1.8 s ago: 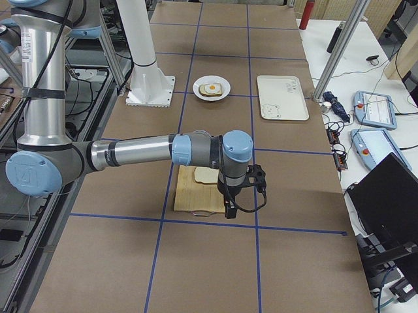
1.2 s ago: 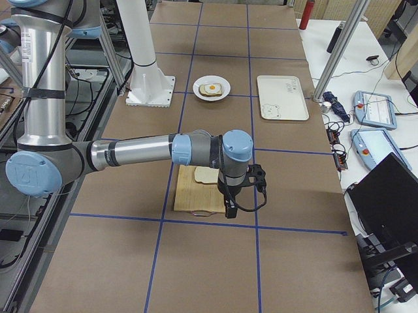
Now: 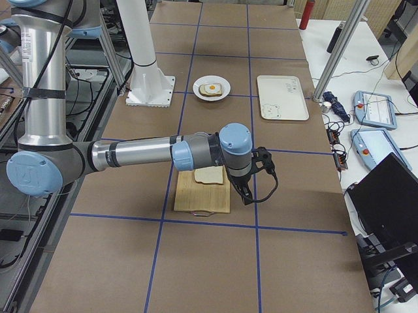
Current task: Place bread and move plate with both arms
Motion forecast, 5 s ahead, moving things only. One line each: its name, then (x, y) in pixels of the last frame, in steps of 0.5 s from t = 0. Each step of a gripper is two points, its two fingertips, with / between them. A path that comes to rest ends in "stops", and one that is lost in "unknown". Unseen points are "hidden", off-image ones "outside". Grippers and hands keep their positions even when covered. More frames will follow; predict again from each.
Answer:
plain bread slice: (209, 173) (209, 173) (209, 173) (209, 173) (209, 173) (209, 173) (209, 173) (209, 173) (209, 168) (209, 163) (217, 141)
robot's right gripper: (237, 180)/(246, 201) (236, 171)/(242, 193) (227, 169)/(228, 190) (215, 168)/(214, 185) (209, 175)/(209, 184) (208, 180)/(208, 188) (207, 179)/(208, 186) (208, 180)/(208, 181) (207, 176)/(207, 177) (209, 166)/(209, 167) (219, 150)/(219, 151)

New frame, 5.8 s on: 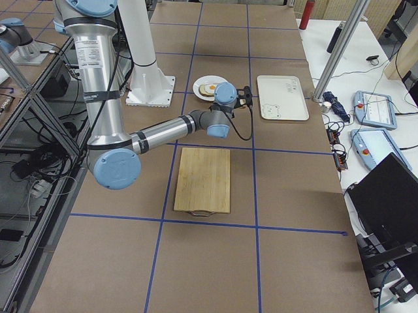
plain bread slice: (230, 104) (220, 89) (212, 85) stops
robot's left gripper: outside outside outside outside outside outside outside (246, 8)/(242, 11) (242, 25)/(239, 26) (233, 45)/(232, 46) (225, 60)/(224, 61)
robot's right gripper: (230, 108)/(230, 109) (223, 89)/(223, 89) (210, 87)/(210, 87) (210, 89)/(210, 89) (211, 89)/(211, 90) (220, 83)/(222, 95) (241, 92)/(243, 108) (253, 127)/(256, 143) (245, 171)/(251, 190) (221, 205)/(222, 228) (212, 212)/(213, 237)

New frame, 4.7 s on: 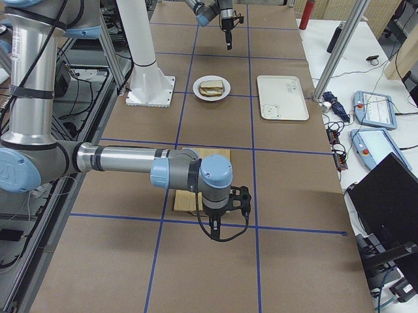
plain bread slice: (211, 85) (211, 85) (211, 85) (210, 85) (209, 85) (208, 85) (208, 87) (208, 90) (218, 88) (235, 85) (256, 88)
white round plate: (212, 88) (212, 88) (212, 88) (211, 88) (211, 88) (210, 89) (212, 89) (214, 89) (223, 86) (238, 82) (256, 84)
bread slice with fried egg: (211, 89) (211, 89) (211, 89) (211, 89) (210, 90) (210, 90) (212, 90) (213, 91) (223, 88) (239, 85) (257, 87)
robot's left gripper: (230, 52)/(229, 53) (222, 64)/(220, 65) (211, 75)/(210, 75) (209, 78)/(208, 79) (207, 82)/(206, 82) (204, 84)/(204, 83) (204, 83)/(204, 83) (205, 82)/(205, 82) (210, 79)/(210, 79) (224, 76)/(224, 75) (250, 78)/(251, 78)

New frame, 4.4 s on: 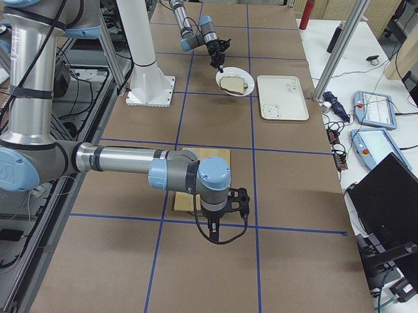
plain bread slice: (232, 84) (252, 87) (273, 91) (288, 93) stops
white round plate: (235, 82) (253, 84) (271, 86) (284, 88) (283, 90) stops
bread slice with fried egg: (236, 85) (254, 87) (272, 89) (285, 91) stops
robot's left gripper: (221, 77)/(221, 76) (246, 77)/(246, 77) (265, 83)/(266, 83) (267, 90)/(268, 90) (259, 90)/(267, 85) (243, 78)/(253, 72) (233, 63)/(235, 63) (237, 55)/(232, 61) (247, 29)/(241, 38) (246, 7)/(241, 14) (238, 2)/(235, 9)

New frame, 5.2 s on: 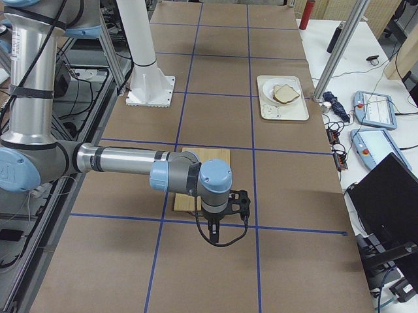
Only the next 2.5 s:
robot's left gripper: outside/(233, 5) outside/(230, 0) outside/(229, 0) outside/(226, 1) stops
robot's right gripper: (213, 214)/(214, 239) (213, 214)/(214, 238) (214, 214)/(215, 238) (218, 211)/(220, 236) (221, 208)/(224, 232) (222, 206)/(224, 230)

